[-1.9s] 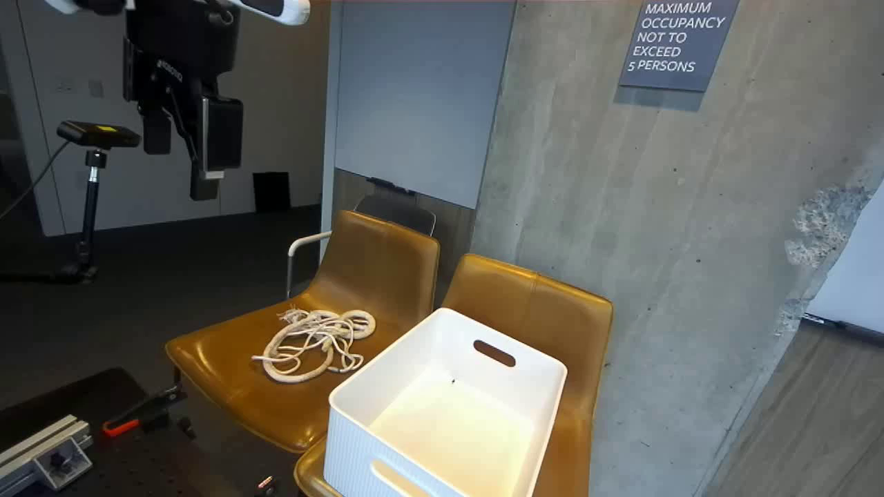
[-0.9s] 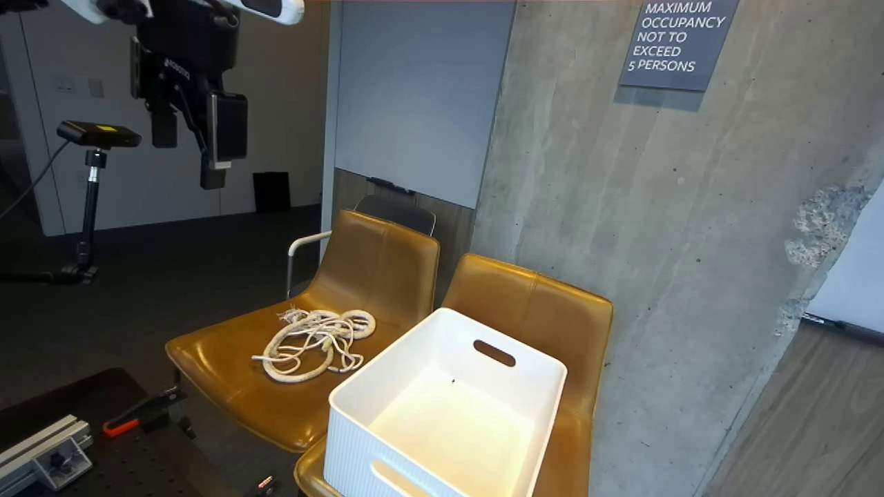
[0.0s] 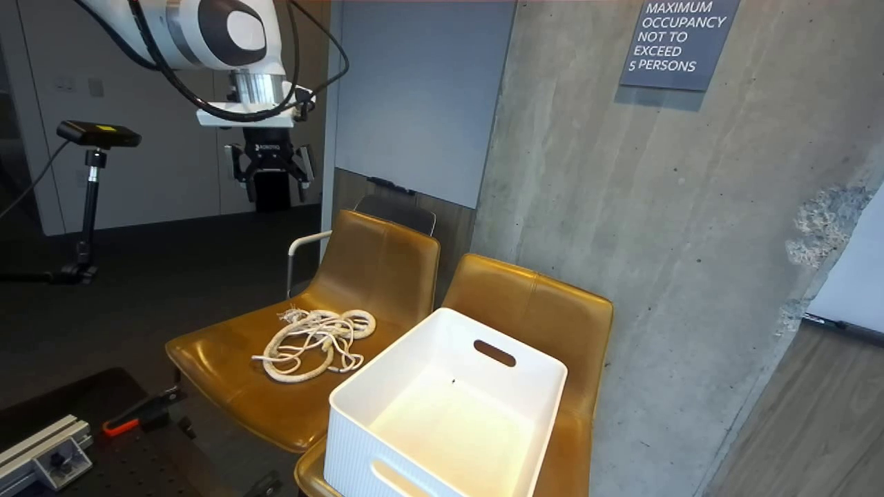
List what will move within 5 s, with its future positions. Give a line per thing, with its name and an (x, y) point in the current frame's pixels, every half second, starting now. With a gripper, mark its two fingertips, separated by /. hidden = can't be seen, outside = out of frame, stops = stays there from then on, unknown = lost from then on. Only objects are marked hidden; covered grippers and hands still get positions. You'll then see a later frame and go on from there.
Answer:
long thin white rope: (304, 341) (304, 341) (304, 341) (304, 341) (306, 343) (310, 345) (315, 330) (330, 295) (369, 249) (426, 213) (481, 196)
thick braided white rope: (298, 355) (298, 355) (298, 355) (300, 355) (306, 354) (313, 353) (319, 346) (333, 319) (374, 271) (436, 231) (498, 215)
gripper: (304, 200)/(258, 200) (329, 257)/(289, 264) (322, 306)/(282, 314) (311, 344)/(272, 351) (314, 360)/(282, 365) (311, 364)/(300, 366) (323, 327)/(323, 327) (351, 246)/(351, 246) (404, 159)/(404, 159) (493, 67)/(493, 67) outside

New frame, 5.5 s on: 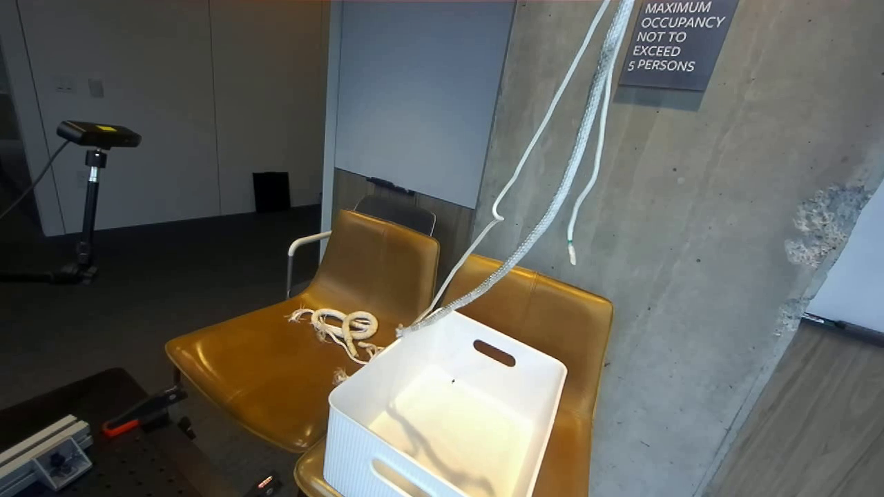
long thin white rope: (532, 179) (540, 191) (525, 231) (511, 263) (490, 291) (486, 308) (466, 335) (444, 364) (425, 388) stops
thick braided white rope: (555, 200) (624, 240) (579, 231) (569, 267) (550, 315) (519, 325) (506, 366) (496, 409) (486, 446) stops
gripper: outside outside (659, 35)/(659, 35) (615, 95)/(615, 95) (575, 150)/(575, 150) (554, 166)/(554, 166) (523, 181)/(522, 181) (530, 196)/(500, 195) (482, 177)/(440, 175) (439, 192)/(405, 190) (414, 222)/(383, 222)

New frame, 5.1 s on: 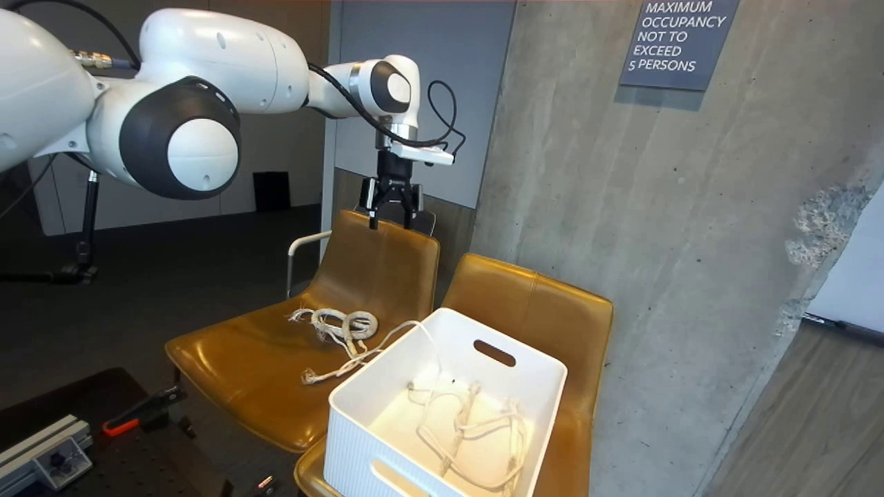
gripper: (408, 229)/(377, 229) (387, 243)/(351, 237) (353, 241)/(310, 223) (338, 250)/(292, 225) (323, 234)/(273, 210) (323, 208)/(269, 195) (316, 195)/(260, 197) (297, 204)/(240, 208) (312, 217)/(260, 223) (357, 257)/(315, 272) (386, 296)/(350, 313)

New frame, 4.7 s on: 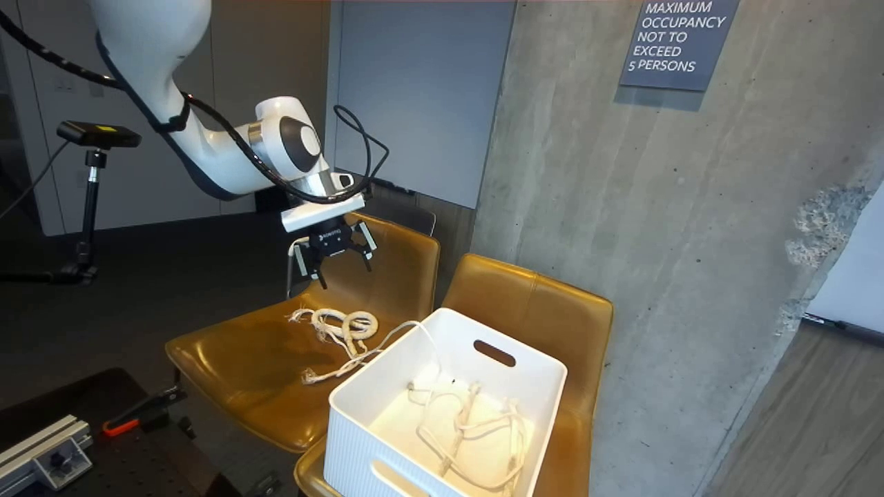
gripper: (370, 270)/(330, 286) (390, 308)/(355, 325) (397, 334)/(366, 351) (388, 344)/(356, 360) (369, 356)/(335, 370) (367, 358)/(344, 368) (358, 362)/(355, 364) (373, 322)/(373, 322) (374, 303)/(363, 306) (338, 335)/(306, 341) (345, 352)/(308, 361)

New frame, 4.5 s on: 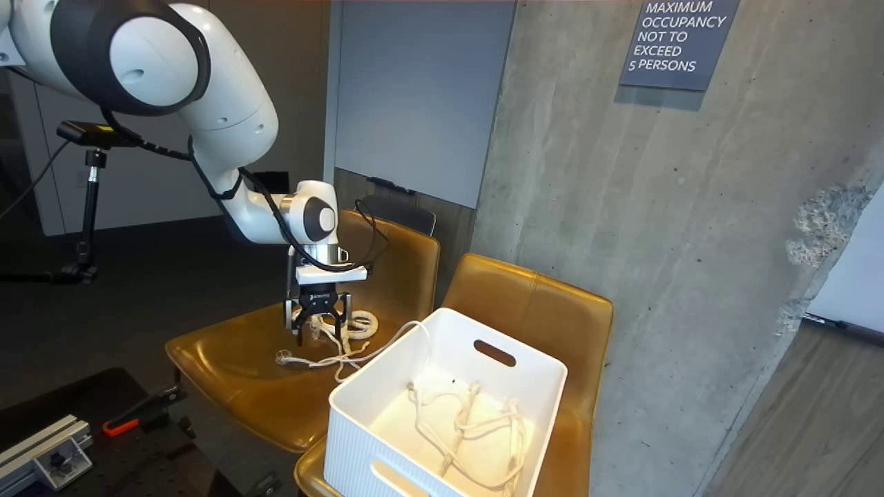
long thin white rope: (417, 387) (417, 387) (418, 386) (419, 385) (420, 384) (426, 380) (432, 376) (441, 372) (450, 379) (456, 401) (457, 422)
short thin white rope: (340, 351) (340, 351) (338, 352) (335, 353) (333, 355) (350, 343) (368, 332) (416, 299) (450, 293) (460, 344) (453, 400)
gripper: (338, 337)/(304, 343) (346, 353)/(309, 362) (345, 350)/(310, 360) (345, 352)/(312, 362) (338, 357)/(324, 362) (335, 359)/(330, 361) (375, 333)/(370, 334) (436, 283)/(429, 285) (458, 266)/(451, 267) (472, 330)/(464, 331) (474, 358)/(446, 360)

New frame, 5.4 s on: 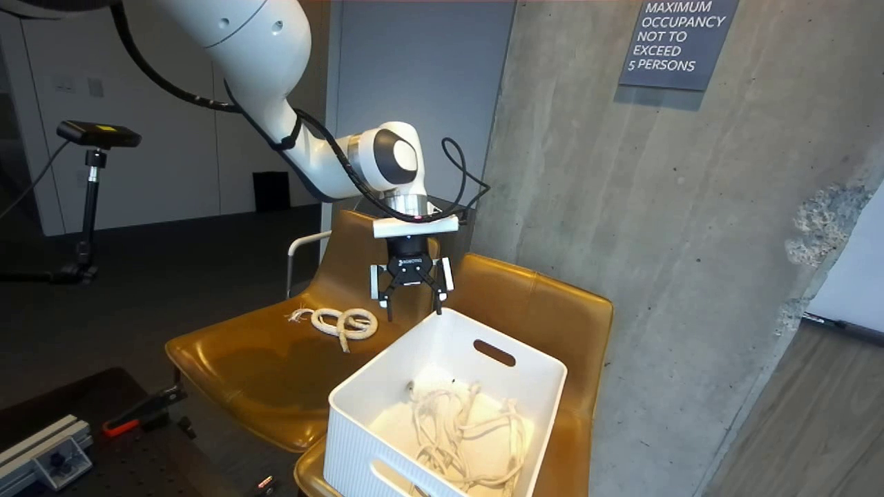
coiled thick white rope: (343, 324) (343, 324) (343, 324) (343, 324) (344, 325) (346, 327) (349, 328) (349, 329) (361, 315) (383, 288) (409, 283)
gripper: (440, 316)/(397, 322) (395, 263)/(358, 275) (371, 282)/(338, 293) (358, 302)/(326, 312) (353, 326)/(321, 335) (353, 334)/(329, 340) (345, 338)/(339, 339) (341, 340)/(341, 340) (347, 318)/(347, 318) (375, 284)/(375, 284) (416, 292)/(416, 292)

